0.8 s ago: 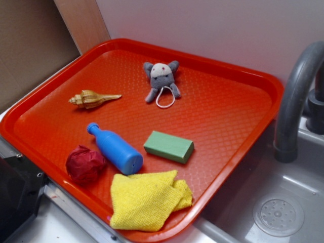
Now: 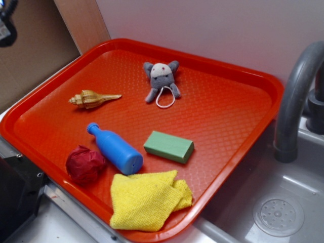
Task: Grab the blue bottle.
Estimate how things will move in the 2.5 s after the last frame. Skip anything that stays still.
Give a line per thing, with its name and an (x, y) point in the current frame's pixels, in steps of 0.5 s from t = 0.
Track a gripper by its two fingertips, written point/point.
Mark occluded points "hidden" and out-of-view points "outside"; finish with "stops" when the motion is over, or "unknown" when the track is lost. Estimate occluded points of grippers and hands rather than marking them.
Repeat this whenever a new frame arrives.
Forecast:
blue plastic bottle: (117, 150) (117, 150) (117, 150) (109, 132) (100, 113) (92, 94)
green rectangular block: (169, 147) (169, 147) (169, 147) (173, 149) (176, 152) (180, 154)
black robot gripper: outside (44, 71)/(65, 33) (92, 128)/(126, 101) (95, 125)/(121, 96) (98, 123)/(116, 91) (101, 120)/(111, 86)

